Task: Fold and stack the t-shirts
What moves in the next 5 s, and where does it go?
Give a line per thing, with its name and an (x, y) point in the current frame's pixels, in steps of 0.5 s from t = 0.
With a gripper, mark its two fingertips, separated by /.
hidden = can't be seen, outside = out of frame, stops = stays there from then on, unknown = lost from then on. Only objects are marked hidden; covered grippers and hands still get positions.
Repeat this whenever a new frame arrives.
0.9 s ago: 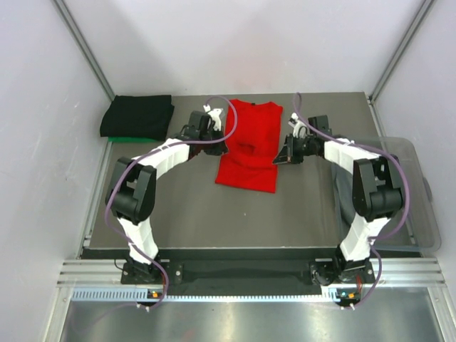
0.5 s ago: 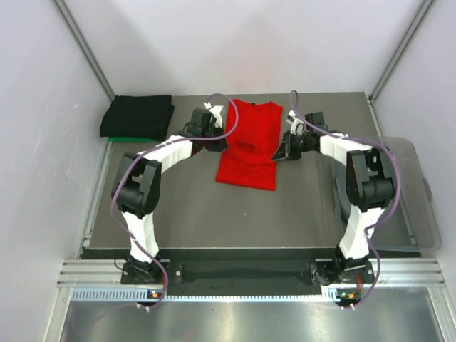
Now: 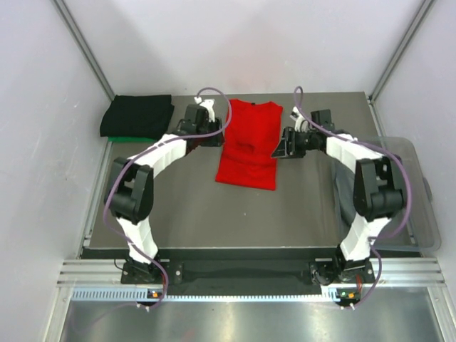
red t-shirt: (250, 145) (250, 145) (250, 145) (250, 145) (250, 145) (252, 138) (256, 144) (257, 141) (258, 137) stops
robot's left gripper: (214, 141)/(224, 141) (209, 179)/(218, 178) (213, 185)/(222, 183) (217, 184)/(223, 182) (221, 182)/(221, 182) (218, 169)/(218, 169) (221, 168)/(221, 168) (229, 144)/(229, 144) (230, 120)/(230, 120) (217, 114)/(231, 115) (217, 129)/(226, 125)
robot's right gripper: (272, 156)/(280, 157) (274, 186)/(283, 189) (270, 188)/(278, 192) (267, 188)/(274, 191) (271, 188)/(271, 188) (279, 169)/(279, 169) (287, 174)/(287, 174) (288, 151)/(288, 151) (285, 121)/(285, 121) (281, 116)/(285, 117) (276, 125)/(279, 125)

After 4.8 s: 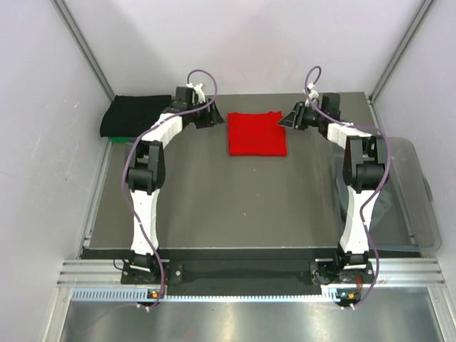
red t-shirt: (257, 134) (257, 134) (258, 134) (250, 135) (199, 131) (174, 123) (165, 110) (155, 102) (142, 100) (137, 105) (135, 108)
robot's left gripper: (215, 125)/(225, 122) (228, 137)/(235, 131) (242, 137)/(246, 134) (236, 134)/(236, 134) (190, 122)/(191, 122) (160, 113)/(160, 113) (155, 89)/(155, 89) (149, 92)/(149, 92) (129, 88)/(130, 88) (122, 96)/(122, 96) (127, 103)/(147, 110)
robot's right gripper: (277, 124)/(280, 124) (276, 129)/(279, 130) (273, 134)/(276, 135) (289, 126)/(292, 123) (307, 162)/(312, 157) (311, 171)/(316, 166) (314, 170)/(320, 165) (316, 171)/(322, 166) (316, 171)/(322, 166) (316, 171)/(322, 167) (314, 173)/(326, 164)

